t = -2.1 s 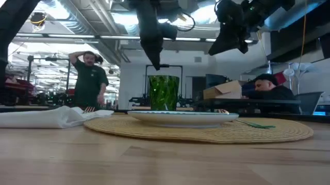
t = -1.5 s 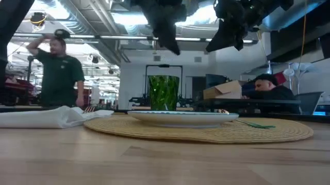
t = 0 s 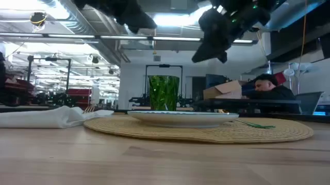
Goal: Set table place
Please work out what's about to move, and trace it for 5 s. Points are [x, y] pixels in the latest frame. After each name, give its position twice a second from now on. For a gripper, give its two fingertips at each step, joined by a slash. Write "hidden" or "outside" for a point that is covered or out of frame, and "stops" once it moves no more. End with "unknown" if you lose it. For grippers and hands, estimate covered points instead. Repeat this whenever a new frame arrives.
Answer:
green drinking glass: [164, 95] [164, 95] [164, 95] [164, 95] [165, 94] [169, 93] [178, 94] [196, 96] [216, 97] [228, 98] [233, 99]
left gripper: [157, 27]/[154, 28] [143, 34]/[140, 35] [140, 43]/[137, 44] [140, 44]/[137, 45] [140, 44]/[137, 45] [140, 44]/[137, 45] [140, 44]/[137, 45] [139, 47]/[136, 48] stops
right gripper: [192, 60]/[194, 63] [185, 67]/[189, 72] [174, 77]/[178, 80] [172, 81]/[177, 85] [171, 84]/[174, 87] [174, 86]/[177, 89] [185, 87]/[188, 89] [205, 87]/[208, 89] [223, 88]/[226, 89] [235, 89]/[238, 90] [242, 89]/[244, 90]

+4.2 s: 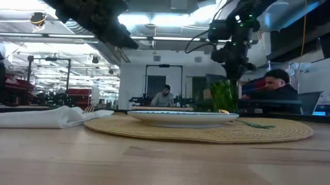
green drinking glass: [225, 98] [230, 98] [236, 99] [238, 99] stops
right gripper: [232, 88]/[234, 90] [238, 89]/[241, 90] [245, 88]/[247, 90] [247, 88]/[249, 90] [248, 88]/[251, 89] [248, 88]/[251, 89] [246, 87]/[249, 89] [246, 87]/[249, 89] [246, 88]/[249, 89] [246, 89]/[250, 90] [242, 84]/[246, 86]

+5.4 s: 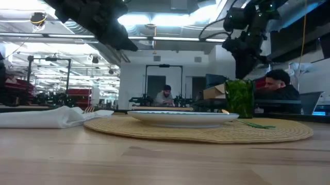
left gripper: [138, 50]/[136, 51] [134, 52]/[131, 53] [129, 53]/[127, 55] [120, 60]/[117, 62] [104, 75]/[102, 76] [98, 87]/[96, 88] [104, 98]/[102, 98] [100, 104]/[98, 104] [101, 107]/[98, 107] [105, 109]/[102, 109] [110, 113]/[105, 112]
right gripper: [236, 78]/[241, 80] [212, 77]/[216, 79] [187, 76]/[191, 79] [167, 76]/[170, 79] [152, 76]/[155, 78] [147, 69]/[151, 72] [147, 69]/[150, 72] [145, 65]/[148, 68] [145, 63]/[148, 67] [147, 64]/[150, 67] [148, 65]/[151, 69]

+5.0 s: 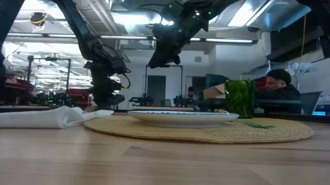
left gripper: [110, 113]/[105, 112] [121, 113]/[117, 113] [124, 113]/[120, 113] [130, 113]/[126, 113] [136, 109]/[132, 109] [130, 93]/[128, 93] [117, 65]/[114, 65] [106, 58]/[104, 59] [102, 64]/[99, 65] [101, 67]/[99, 68] [101, 69]/[99, 71]
right gripper: [148, 65]/[151, 69] [149, 66]/[152, 69] [150, 66]/[153, 70] [151, 67]/[154, 71] [152, 68]/[155, 72] [149, 72]/[153, 75] [136, 72]/[140, 76] [133, 94]/[138, 97] [123, 101]/[129, 103] [128, 105]/[136, 106] [132, 108]/[142, 109]

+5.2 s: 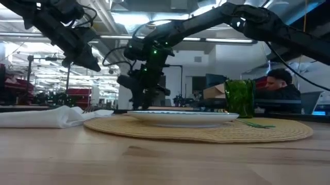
left gripper: [101, 70]/[98, 72] [101, 70]/[98, 72] [101, 70]/[99, 71] [102, 68]/[100, 70] [103, 67]/[101, 69] [103, 68]/[101, 69] [104, 67]/[102, 68] [104, 68]/[102, 69] [103, 68]/[101, 69] [105, 87]/[103, 88] [112, 98]/[110, 99]
right gripper: [134, 110]/[144, 110] [117, 95]/[126, 98] [116, 90]/[123, 94] [117, 89]/[124, 93] [114, 88]/[121, 93] [115, 89]/[122, 94] [123, 95]/[130, 98] [129, 101]/[136, 104] [124, 100]/[130, 102] [134, 97]/[138, 99] [145, 79]/[148, 80]

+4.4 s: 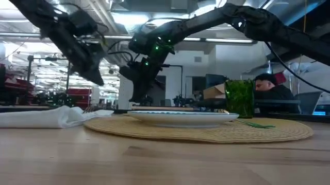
left gripper: [104, 84]/[101, 85] [111, 97]/[109, 98] [115, 101]/[113, 102] [118, 109]/[116, 109] [118, 109]/[116, 109] [119, 109]/[116, 110] [119, 112]/[116, 112] [125, 113]/[122, 112] [127, 104]/[125, 104] [121, 84]/[118, 84] [114, 63]/[112, 64]
right gripper: [131, 101]/[135, 103] [144, 79]/[147, 80] [146, 77]/[148, 77] [143, 78]/[146, 79] [141, 77]/[144, 77] [140, 76]/[143, 77] [140, 74]/[142, 75] [143, 70]/[145, 71] [142, 68]/[146, 69] [138, 81]/[142, 83] [133, 95]/[139, 97]

